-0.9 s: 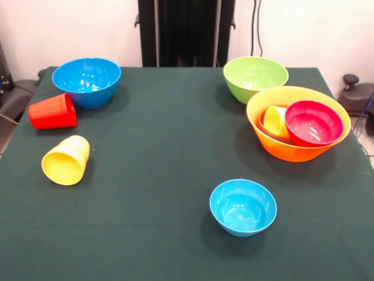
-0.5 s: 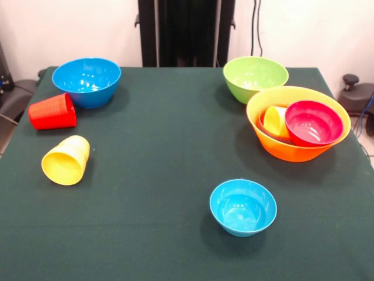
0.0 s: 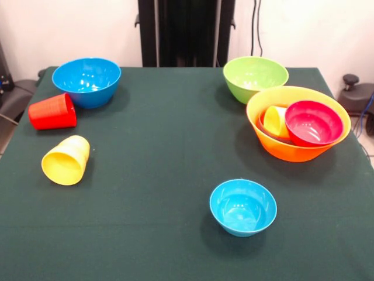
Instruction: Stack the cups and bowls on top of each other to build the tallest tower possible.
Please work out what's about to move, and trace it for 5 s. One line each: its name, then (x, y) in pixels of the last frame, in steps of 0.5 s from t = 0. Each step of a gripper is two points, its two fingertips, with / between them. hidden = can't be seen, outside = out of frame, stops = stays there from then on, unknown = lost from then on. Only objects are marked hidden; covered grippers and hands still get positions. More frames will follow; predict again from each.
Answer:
gripper: outside outside outside outside outside outside outside outside outside (109, 14)/(87, 14) (116, 33)/(96, 34)

